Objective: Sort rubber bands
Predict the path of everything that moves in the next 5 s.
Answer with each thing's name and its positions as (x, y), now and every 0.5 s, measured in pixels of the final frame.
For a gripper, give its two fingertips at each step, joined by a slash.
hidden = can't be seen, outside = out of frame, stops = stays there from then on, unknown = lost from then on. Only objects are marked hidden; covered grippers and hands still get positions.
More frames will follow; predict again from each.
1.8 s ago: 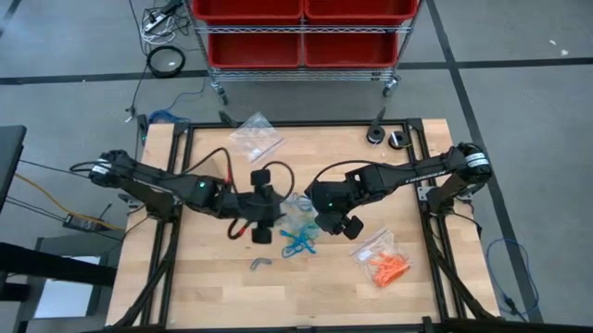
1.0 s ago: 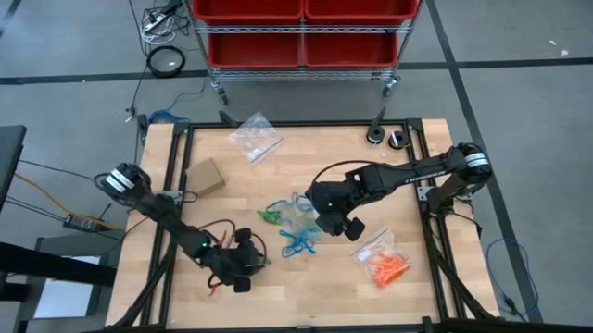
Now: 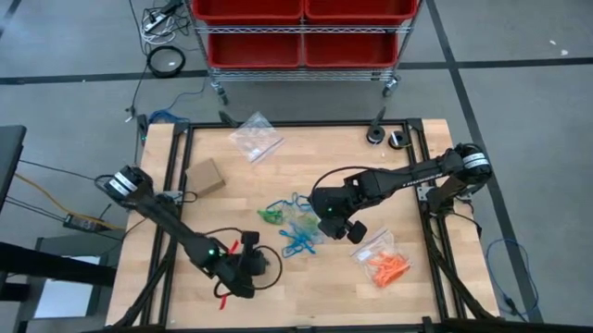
clear zip bag with blue rubber bands: (305, 226) (306, 227) (306, 227) (306, 227) (307, 227) (306, 219) (305, 211) (306, 211) (306, 212) (308, 214) (310, 218)
robot's left gripper: (268, 264)/(268, 264) (287, 218)/(287, 218) (305, 200)/(305, 200) (306, 214)/(306, 215) (301, 210)/(301, 221) (280, 206)/(280, 218) (282, 228)/(282, 239) (281, 225)/(281, 235) (286, 235)/(286, 236) (280, 231)/(280, 231) (274, 232)/(274, 232)
robot's right gripper: (323, 227)/(323, 227) (321, 229)/(321, 229) (321, 229)/(321, 229) (321, 229)/(321, 229) (321, 229)/(321, 229) (323, 220)/(323, 220) (328, 205)/(328, 205) (327, 211)/(327, 211) (327, 213)/(327, 213) (328, 216)/(328, 216) (329, 219)/(329, 219)

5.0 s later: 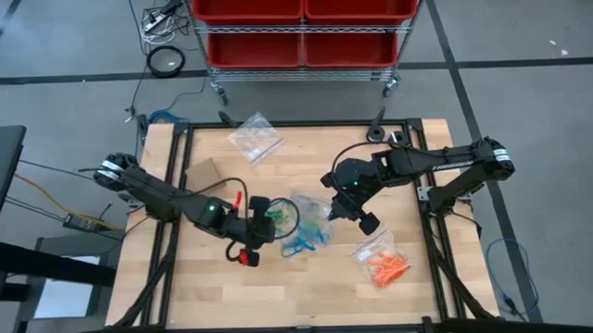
robot's left gripper: (273, 232)/(273, 232) (280, 218)/(280, 218) (298, 203)/(298, 203) (303, 211)/(303, 211) (305, 208)/(304, 213) (296, 214)/(296, 223) (282, 248)/(282, 256) (278, 252)/(279, 259) (285, 254)/(286, 258) (279, 253)/(279, 253) (285, 241)/(285, 241)

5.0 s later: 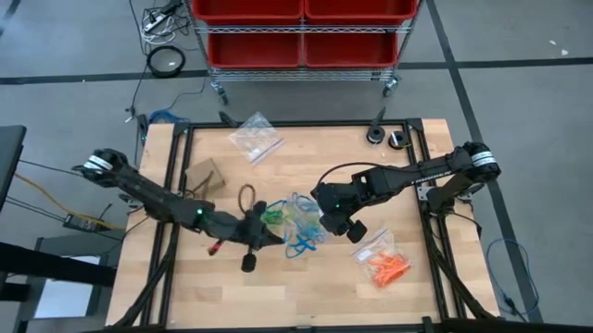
blue rubber band: (290, 238) (300, 204) (309, 208) (309, 216) (309, 222) stops
robot's left gripper: (284, 243)/(284, 243) (300, 206)/(300, 206) (307, 209)/(307, 209) (306, 216)/(306, 217) (304, 230)/(304, 231) (304, 218)/(304, 219) (304, 212)/(304, 219) (293, 222)/(293, 232) (289, 250)/(289, 259) (297, 252)/(297, 259) (292, 256)/(292, 256)

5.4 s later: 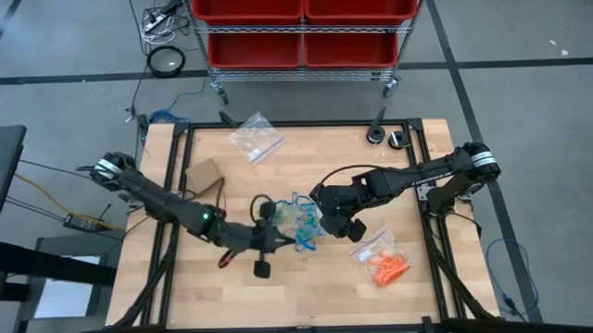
clear zip bag with blue rubber bands: (309, 216) (309, 216) (309, 216) (310, 216) (310, 216) (311, 211) (319, 191) (330, 181) (334, 195) (330, 210) (330, 214)
thin dark blue rubber band: (310, 222) (310, 222) (310, 222) (311, 222) (311, 222) (312, 215) (317, 195) (325, 186) (329, 200) (326, 214) (326, 219)
blue rubber band: (310, 223) (310, 223) (310, 223) (311, 223) (311, 223) (316, 220) (323, 204) (333, 196) (336, 209) (333, 222) (333, 226)
blue rubber band: (298, 240) (300, 219) (302, 221) (305, 220) (307, 220) (311, 216) (318, 200) (327, 192) (331, 206) (327, 220) (327, 223)
robot's left gripper: (296, 241)/(296, 242) (299, 219)/(299, 219) (300, 225)/(300, 225) (302, 210)/(302, 222) (280, 218)/(281, 230) (272, 220)/(275, 230) (277, 215)/(279, 225) (278, 217)/(280, 227) (286, 220)/(286, 221) (290, 224)/(290, 224) (286, 221)/(287, 227)
robot's right gripper: (321, 222)/(321, 222) (321, 223)/(321, 223) (320, 223)/(320, 223) (321, 223)/(321, 223) (322, 223)/(322, 223) (325, 222)/(325, 222) (329, 177)/(329, 177) (349, 172)/(349, 172) (349, 193)/(349, 193) (345, 203)/(345, 203) (345, 208)/(345, 208)

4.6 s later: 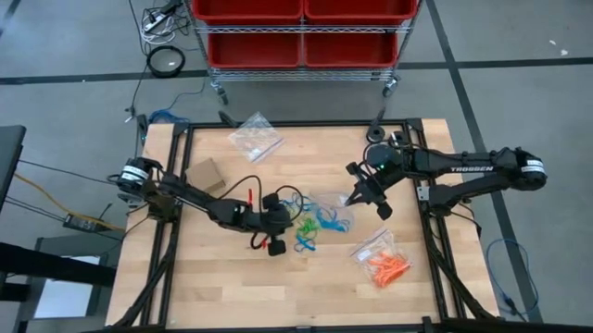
robot's left gripper: (293, 225)/(293, 225) (285, 221)/(287, 228) (284, 225)/(286, 230) (289, 226)/(289, 227) (284, 225)/(285, 227) (284, 222)/(284, 225) (280, 216)/(282, 224) (283, 219)/(284, 225) (286, 221)/(286, 221) (289, 231)/(289, 232) (285, 233)/(286, 242)

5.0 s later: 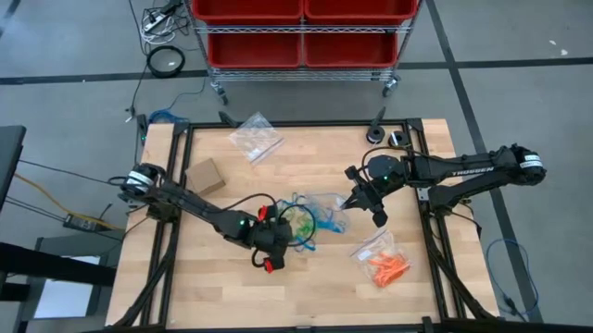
clear zip bag with blue rubber bands: (325, 213) (325, 213) (325, 213) (325, 213) (325, 213) (325, 213) (325, 212) (321, 207) (311, 199) stops
thin dark blue rubber band: (322, 217) (321, 217) (321, 217) (321, 217) (321, 217) (321, 217) (321, 217) (319, 211) (315, 201) stops
blue rubber band: (327, 224) (327, 224) (327, 224) (327, 224) (327, 224) (327, 224) (327, 223) (325, 216) (316, 207) stops
blue rubber band: (322, 222) (322, 222) (322, 222) (322, 222) (322, 222) (322, 222) (322, 221) (321, 214) (315, 204) stops
robot's left gripper: (285, 233)/(286, 242) (290, 242)/(291, 250) (293, 237)/(293, 242) (295, 238)/(295, 242) (304, 242)/(303, 242) (293, 236)/(293, 236) (305, 224)/(305, 225) (313, 200)/(313, 200) (324, 198)/(324, 198) (323, 196)/(323, 197) (319, 197)/(320, 201)
robot's right gripper: (341, 208)/(341, 208) (340, 207)/(340, 207) (339, 207)/(339, 207) (339, 207)/(339, 207) (339, 207)/(339, 207) (340, 207)/(340, 207) (339, 208)/(339, 208) (334, 207)/(334, 207) (325, 201)/(325, 201) stops

